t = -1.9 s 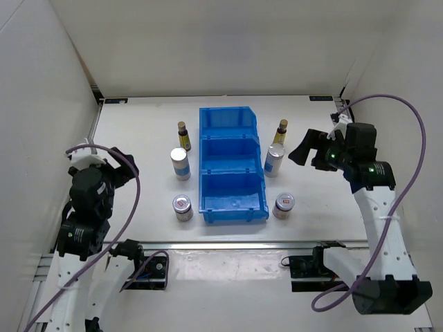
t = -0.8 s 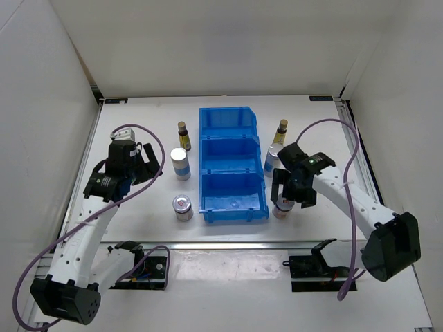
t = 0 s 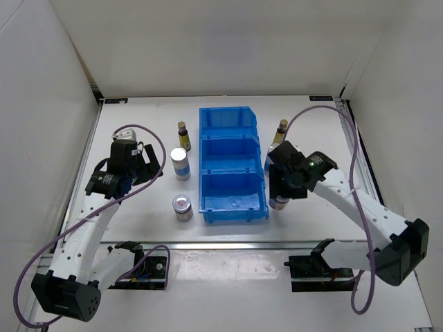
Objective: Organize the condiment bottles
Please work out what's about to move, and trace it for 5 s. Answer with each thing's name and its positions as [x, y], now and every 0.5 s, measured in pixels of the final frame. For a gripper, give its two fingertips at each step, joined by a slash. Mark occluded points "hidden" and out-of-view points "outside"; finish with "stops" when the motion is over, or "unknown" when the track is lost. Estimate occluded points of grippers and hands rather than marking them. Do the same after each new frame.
short silver-lidded jar: [280, 197] [268, 196] [257, 195] [250, 197] stops
short silver-lidded jar: [183, 208] [183, 208] [183, 208] [183, 208] [183, 208] [183, 208] [180, 192] [195, 169] [217, 187] [221, 193] [221, 192]
robot's left gripper: [136, 176]/[159, 169] [136, 177]/[159, 169] [136, 177]/[160, 169] [146, 183]/[167, 174] [165, 200]/[186, 193] [172, 206]/[191, 201] [169, 199]/[187, 195] [187, 167]/[207, 164] [211, 182]/[230, 182] [212, 188]/[230, 187] [211, 170]/[235, 170]
robot's right gripper: [273, 196]/[291, 196] [245, 184]/[262, 181] [241, 193]/[257, 191] [239, 190]/[264, 188] [236, 196]/[261, 194] [249, 196]/[276, 197] [252, 195]/[278, 197] stops

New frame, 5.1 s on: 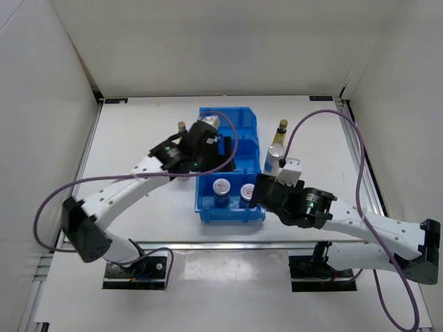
white shaker with blue label: [274, 160] [274, 160] [274, 160] [273, 158] [266, 145] [256, 151] [248, 155] stops
white shaker with blue label: [181, 164] [181, 164] [181, 164] [181, 164] [181, 164] [181, 164] [181, 164] [181, 164] [181, 164] [182, 154] [192, 140]
robot's left gripper: [210, 167]/[234, 166] [138, 170]/[165, 166] [131, 174]/[156, 169] [133, 174]/[159, 170] [134, 174]/[160, 170] [134, 174]/[160, 170] [135, 174]/[160, 170] [142, 175]/[167, 172] [165, 156]/[188, 153] [173, 159]/[189, 157] [184, 118]/[202, 117]
robot's right gripper: [254, 194]/[280, 198] [271, 170]/[299, 171] [269, 154]/[294, 153] [268, 154]/[283, 153] [259, 129]/[275, 127] [239, 148]/[254, 144] [240, 152]/[255, 148] [252, 147]/[278, 146] [256, 174]/[281, 175] stops

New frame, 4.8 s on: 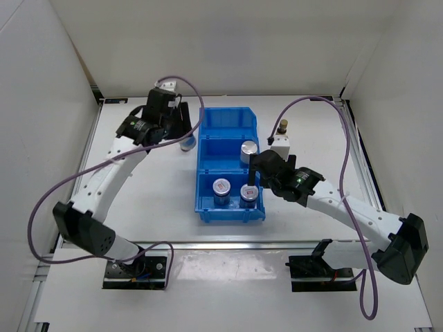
white shaker with blue label: [185, 136] [205, 147] [217, 152] stops
yellow-labelled sauce bottle: [280, 134] [280, 134] [280, 134] [280, 134] [280, 134] [280, 134] [280, 134] [280, 134] [283, 133] [265, 125] [246, 120]
robot's left gripper: [174, 132]/[192, 130] [205, 135]/[221, 136] [207, 146]/[224, 148] [205, 139]/[228, 140] [133, 150]/[161, 147] [126, 162]/[153, 157] [134, 161]/[160, 159] stops
robot's right gripper: [253, 174]/[278, 175] [256, 173]/[281, 175] [255, 172]/[281, 175] [256, 172]/[281, 175] [258, 170]/[284, 172] [273, 116]/[297, 118] [273, 123]/[290, 125] [277, 124]/[288, 125] [282, 126]/[289, 127] [265, 111]/[273, 111] [240, 109]/[247, 107]

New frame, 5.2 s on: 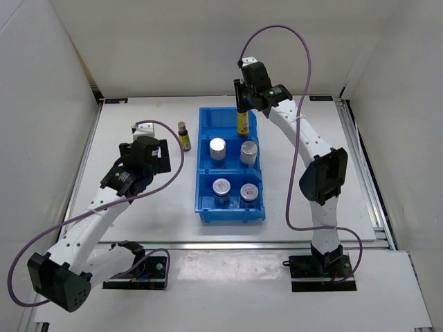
yellow-labelled sauce bottle: [242, 120] [243, 117] [244, 113] [247, 115] [245, 128] stops
robot's left gripper: [137, 162]/[162, 160] [138, 162]/[163, 160] [138, 162]/[164, 160] [139, 162]/[164, 160] [139, 161]/[164, 160] [141, 163]/[166, 161] [153, 148]/[178, 146] [165, 134]/[186, 132] [170, 131]/[189, 128] [175, 131]/[188, 129] [178, 126]/[185, 125]
robot's right gripper: [238, 105]/[245, 103] [238, 104]/[245, 102] [242, 99]/[249, 98] [244, 107]/[251, 105] [242, 122]/[249, 121] [244, 116]/[266, 115] [276, 159]/[289, 163] [281, 170]/[282, 170] stops

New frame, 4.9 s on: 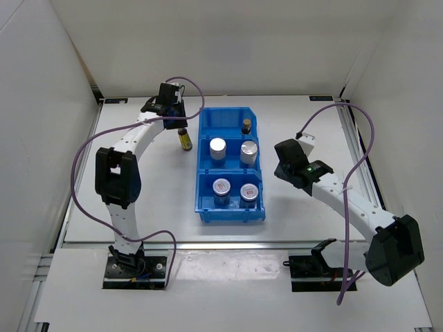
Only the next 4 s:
yellow-labelled sauce bottle: [184, 136] [178, 128] [213, 97] [213, 118] [210, 121] stops
robot's left gripper: [178, 126]/[185, 125] [173, 118]/[181, 117] [207, 87]/[215, 87] [212, 113]/[219, 114] [207, 116]/[214, 117] [200, 119]/[216, 118] [194, 112]/[215, 111] [135, 141]/[162, 137] [124, 164]/[150, 161]
robot's right gripper: [281, 170]/[282, 170] [281, 170]/[282, 170] [281, 170]/[282, 170] [280, 170]/[281, 170] [280, 169]/[281, 170] [279, 169]/[281, 170] [273, 167]/[288, 173] [270, 165]/[292, 174] [273, 161]/[296, 170]

